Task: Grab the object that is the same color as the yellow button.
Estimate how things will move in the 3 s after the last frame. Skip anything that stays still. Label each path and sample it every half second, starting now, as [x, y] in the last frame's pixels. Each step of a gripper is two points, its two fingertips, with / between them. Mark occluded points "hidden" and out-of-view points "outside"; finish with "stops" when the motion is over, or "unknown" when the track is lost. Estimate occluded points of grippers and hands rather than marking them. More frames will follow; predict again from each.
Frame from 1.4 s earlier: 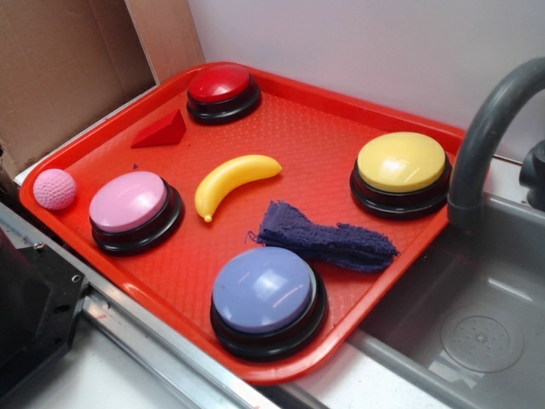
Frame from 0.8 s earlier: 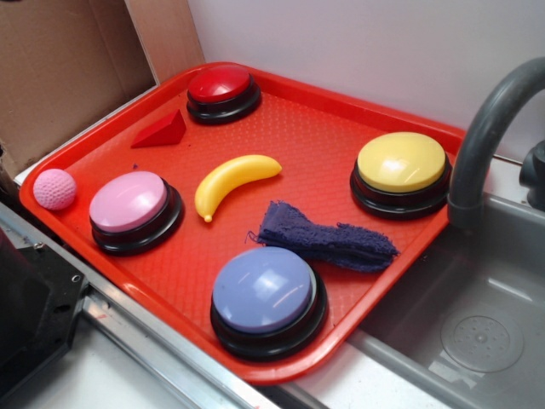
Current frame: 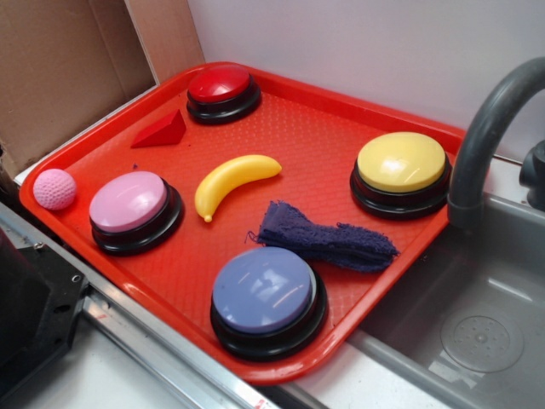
yellow toy banana: [231, 177] [231, 177] [231, 177] [228, 172] [228, 174] [209, 162] [189, 151]
robot's right gripper: outside [152, 54]/[195, 78] [142, 118]/[181, 143] [167, 182]/[204, 206] [183, 186]/[216, 204] [188, 194]/[209, 206] [145, 166]/[164, 186]

